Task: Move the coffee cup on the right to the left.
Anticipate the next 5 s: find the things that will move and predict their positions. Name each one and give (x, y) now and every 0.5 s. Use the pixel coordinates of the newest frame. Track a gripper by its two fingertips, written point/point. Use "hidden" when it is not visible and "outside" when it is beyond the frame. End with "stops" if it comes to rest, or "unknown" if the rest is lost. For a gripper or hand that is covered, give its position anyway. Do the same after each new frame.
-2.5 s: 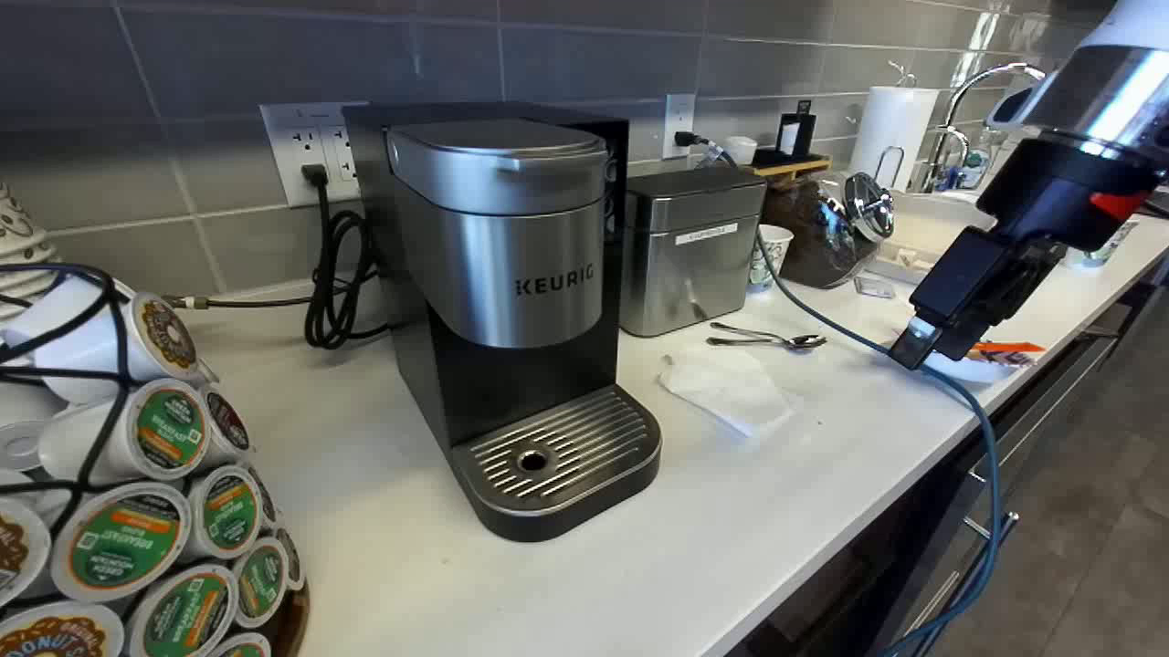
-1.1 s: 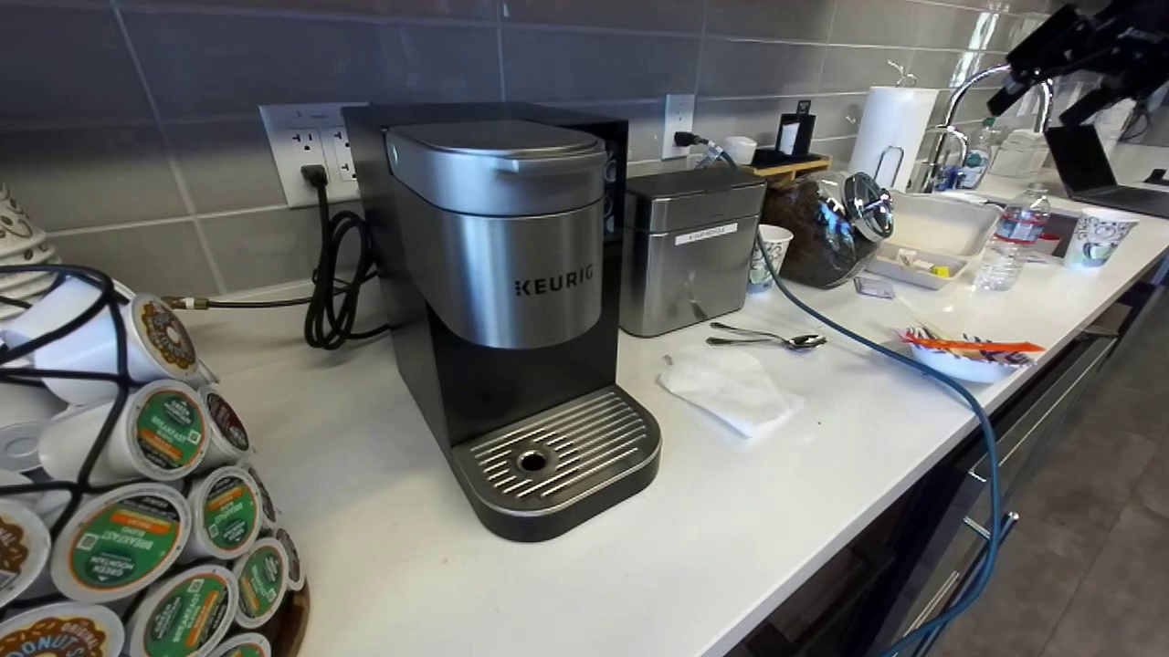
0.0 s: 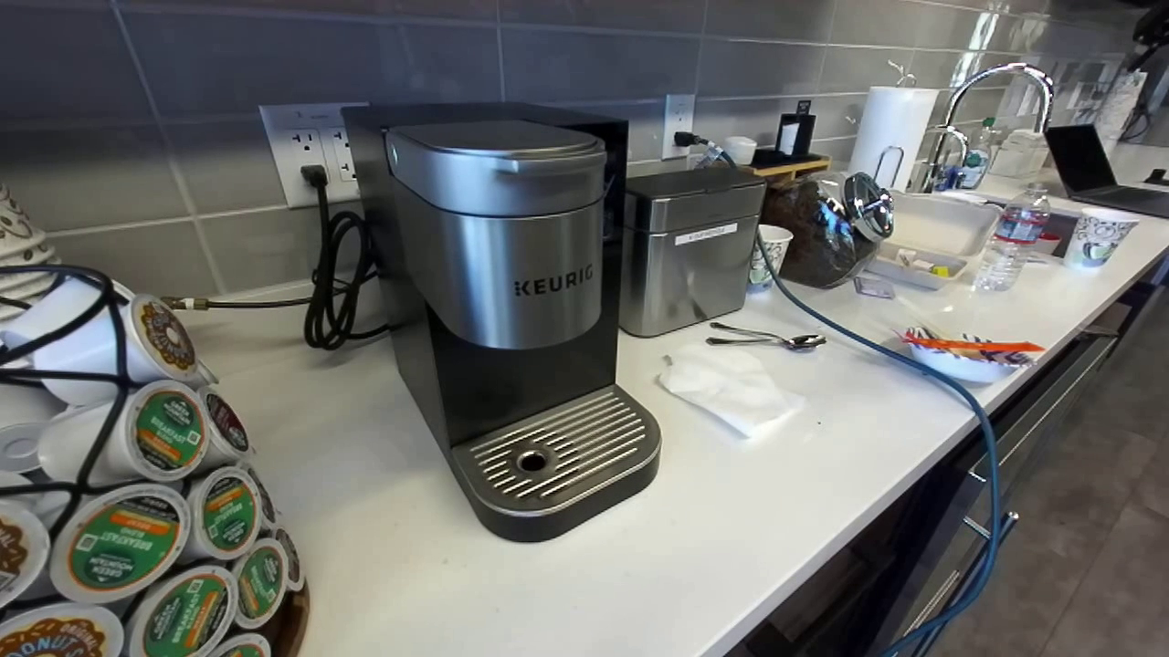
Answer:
gripper: outside/(1132, 67) outside/(1145, 87) outside/(1135, 101) outside/(1143, 113) outside/(1162, 170) outside/(1161, 185) outside/(1137, 207) (1132, 191)/(1088, 209) (1125, 213)/(1083, 229) (1111, 223)/(1085, 233) (1099, 225)/(1097, 226)

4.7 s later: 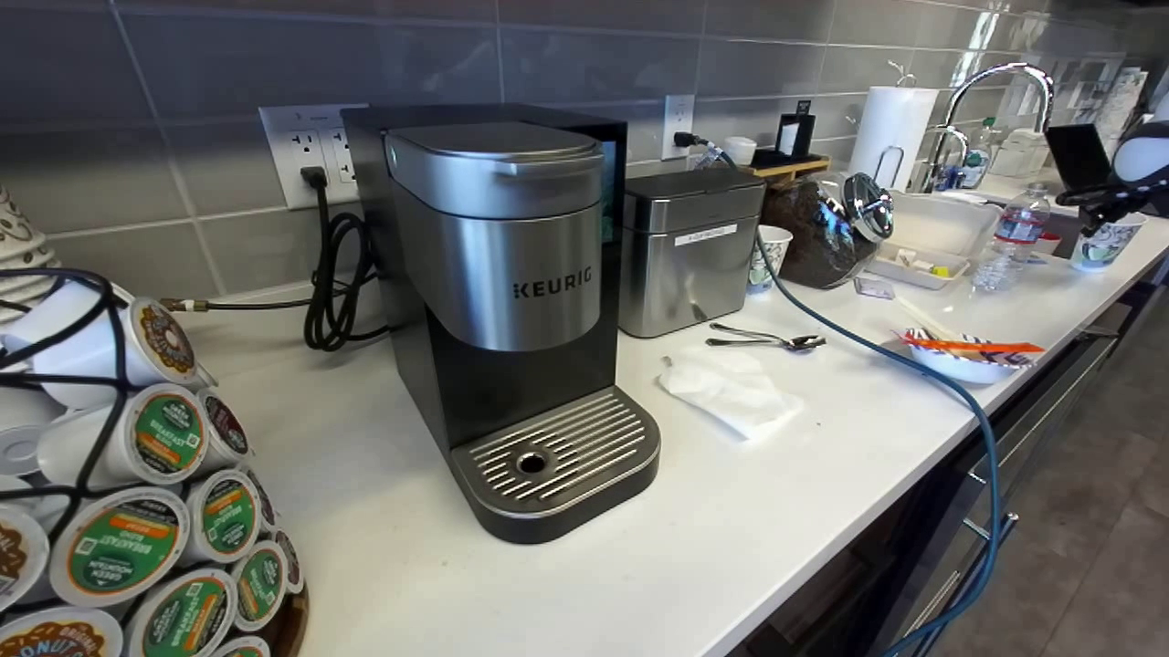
patterned paper coffee cup: (1105, 241) (1110, 228) (1145, 171) hidden hidden hidden hidden hidden (1046, 191) (907, 332) (826, 399)
gripper: (1104, 227)/(1090, 232) (1100, 218)/(1098, 219) (1140, 148)/(1138, 148) outside outside outside outside outside (1089, 168)/(1092, 170) (924, 353)/(927, 356) (835, 408)/(837, 411)

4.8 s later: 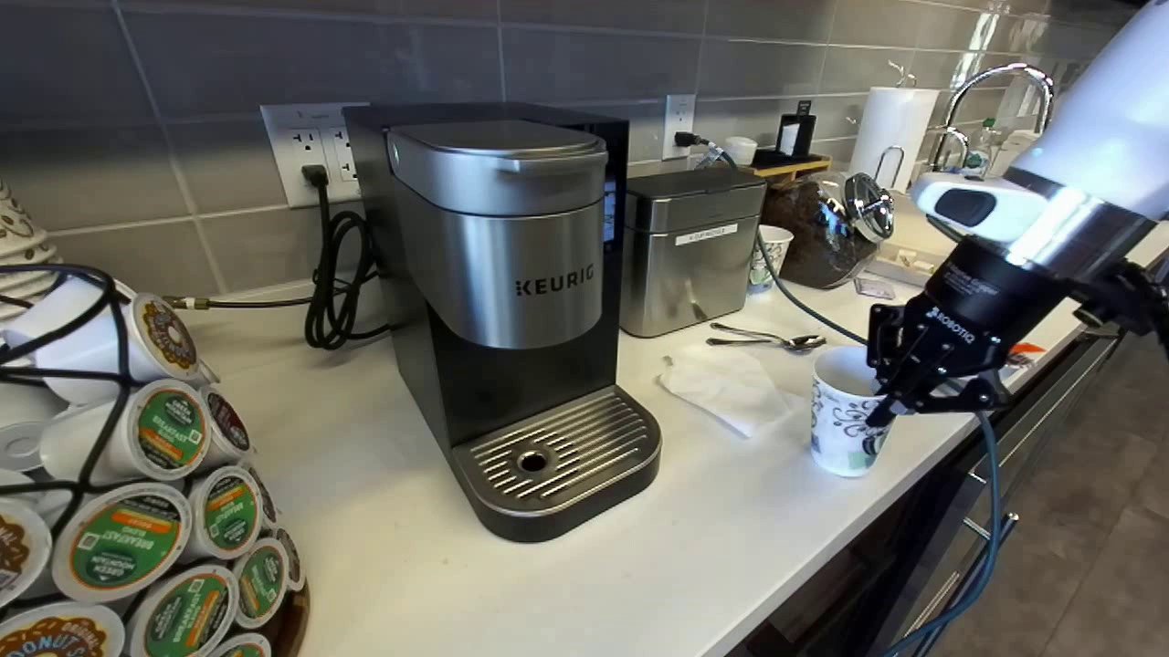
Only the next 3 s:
patterned paper coffee cup: (853, 412) (794, 380) (780, 354) (793, 337) (802, 336) stops
white paper napkin: (731, 389) (721, 383) (710, 376) stops
gripper: (869, 420)/(871, 422) (797, 381)/(798, 383) (779, 354)/(780, 356) (794, 329)/(795, 331) (808, 322)/(808, 324) (805, 313)/(811, 333) (848, 212)/(854, 251)

